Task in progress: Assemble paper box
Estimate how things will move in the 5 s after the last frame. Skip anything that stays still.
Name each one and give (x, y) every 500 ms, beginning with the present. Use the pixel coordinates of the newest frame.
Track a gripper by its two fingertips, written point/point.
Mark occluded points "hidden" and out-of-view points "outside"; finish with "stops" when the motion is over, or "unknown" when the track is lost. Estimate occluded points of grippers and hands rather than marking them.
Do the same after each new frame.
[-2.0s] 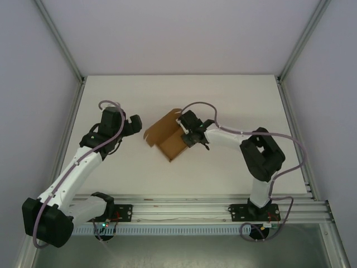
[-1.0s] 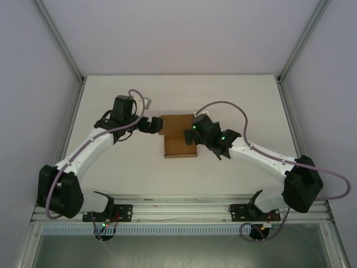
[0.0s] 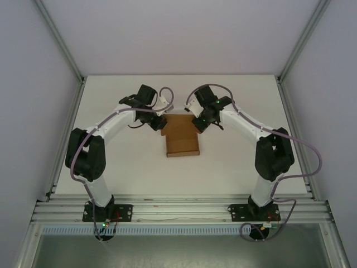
brown cardboard box: (182, 135) (181, 130) (181, 126) (181, 128) (179, 132) (176, 135) (174, 137) (174, 138) (175, 138) (176, 137) (180, 133)
left gripper: (162, 128)/(166, 123) (167, 122)/(168, 117) (171, 122)/(171, 117) (175, 126)/(175, 121) (177, 123)/(176, 118) (171, 122)/(170, 117) (167, 127)/(166, 122) (166, 138)/(165, 132) (165, 136)/(163, 131) (164, 135)/(162, 130) (166, 133)/(160, 125)
right gripper: (198, 130)/(194, 125) (193, 125)/(191, 120) (189, 125)/(189, 120) (189, 132)/(190, 127) (190, 135)/(191, 131) (185, 139)/(188, 135) (184, 142)/(187, 139) (186, 146)/(187, 141) (188, 143)/(186, 134) (190, 140)/(184, 128) (195, 136)/(187, 122)

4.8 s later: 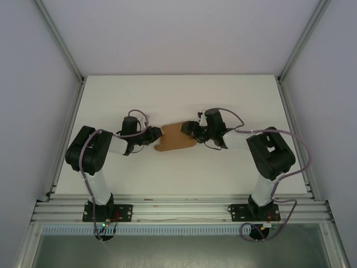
brown cardboard box: (177, 136) (184, 128) (189, 129) (187, 128) (187, 130) (186, 132) (184, 144) (186, 144) (188, 144) stops
left gripper: (163, 134)/(161, 129) (170, 131)/(159, 118) (176, 137)/(168, 120) (176, 146)/(172, 118) (176, 137)/(173, 121) (175, 141)/(173, 124) (171, 152)/(174, 136) (173, 152)/(175, 137) (175, 151)/(177, 137) stops
right gripper: (191, 138)/(183, 125) (200, 132)/(193, 119) (205, 135)/(199, 121) (200, 134)/(196, 119) (201, 135)/(197, 118) (211, 135)/(206, 114) (215, 130)/(215, 123) (213, 135)/(211, 129) (210, 139)/(206, 135) (208, 139)/(205, 134) (207, 139)/(206, 134)

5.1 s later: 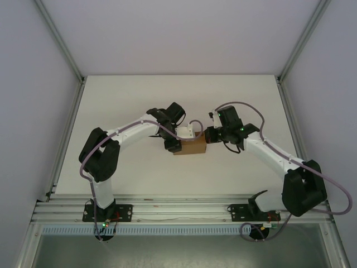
left gripper: (177, 150)/(179, 137) (180, 151)/(183, 135) (176, 148)/(180, 135) (169, 143)/(172, 138) (169, 145)/(173, 140) (175, 137)/(178, 132) (177, 136)/(177, 131) (174, 143)/(175, 138) (177, 147)/(177, 142) (179, 148)/(180, 143) (180, 146)/(181, 141)
right gripper: (207, 139)/(206, 133) (207, 143)/(206, 137) (206, 143)/(205, 137) (206, 142)/(205, 137) (206, 142)/(205, 137) (204, 143)/(204, 138) (202, 145)/(202, 140) (202, 149)/(202, 143) (202, 148)/(202, 142) (201, 140)/(201, 134) (202, 142)/(202, 136)

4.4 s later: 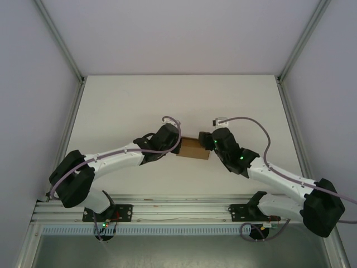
brown cardboard box: (193, 148) (193, 148) (193, 148) (193, 148) (194, 149) (195, 150) (195, 150) (195, 151) (195, 148) (195, 138) hidden
left gripper: (179, 149)/(180, 143) (180, 146)/(181, 141) (181, 144)/(181, 139) (182, 142)/(182, 137) (181, 145)/(181, 140) (181, 147)/(181, 142) (173, 137)/(173, 132) (165, 127)/(165, 122) (156, 135)/(156, 130) (152, 136)/(151, 131) (148, 136)/(145, 132)
right gripper: (200, 140)/(200, 134) (202, 141)/(202, 136) (203, 143)/(204, 137) (205, 145)/(206, 139) (206, 146)/(208, 140) (208, 147)/(210, 142) (202, 153)/(201, 147) (196, 159)/(191, 152) (194, 156)/(200, 140) (194, 148)/(200, 132) (193, 147)/(200, 134)

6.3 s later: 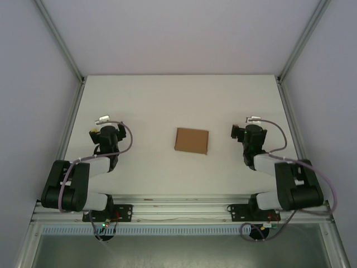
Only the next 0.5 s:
right gripper: (234, 126)/(265, 131) (241, 122)/(269, 131)

